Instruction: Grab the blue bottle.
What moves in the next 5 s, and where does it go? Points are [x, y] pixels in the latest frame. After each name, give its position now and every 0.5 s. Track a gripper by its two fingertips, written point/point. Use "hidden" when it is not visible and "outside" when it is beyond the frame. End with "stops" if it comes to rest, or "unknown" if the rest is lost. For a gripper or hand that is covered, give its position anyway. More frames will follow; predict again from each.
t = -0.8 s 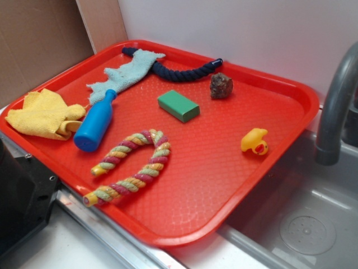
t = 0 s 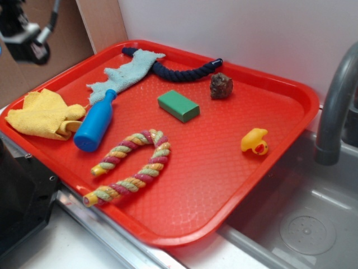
blue bottle: [95, 122] [94, 123] [87, 110] [72, 80] [57, 49] [48, 39] [75, 99] [87, 122] [88, 128] [78, 105] [72, 91]
yellow cloth: [44, 115] [44, 115] [46, 113] [49, 107] [52, 100] [55, 106] [53, 128] [53, 134] [52, 136] [55, 135] [56, 134]
robot's right gripper: outside/[39, 56] [51, 100]/[92, 99] [76, 124]/[113, 124] [77, 121]/[107, 124] [56, 46]/[83, 53] [44, 50]/[71, 57] [59, 71]/[89, 83] [80, 84]/[103, 99] [90, 115]/[111, 133] [79, 124]/[96, 137] [61, 49]/[81, 61]

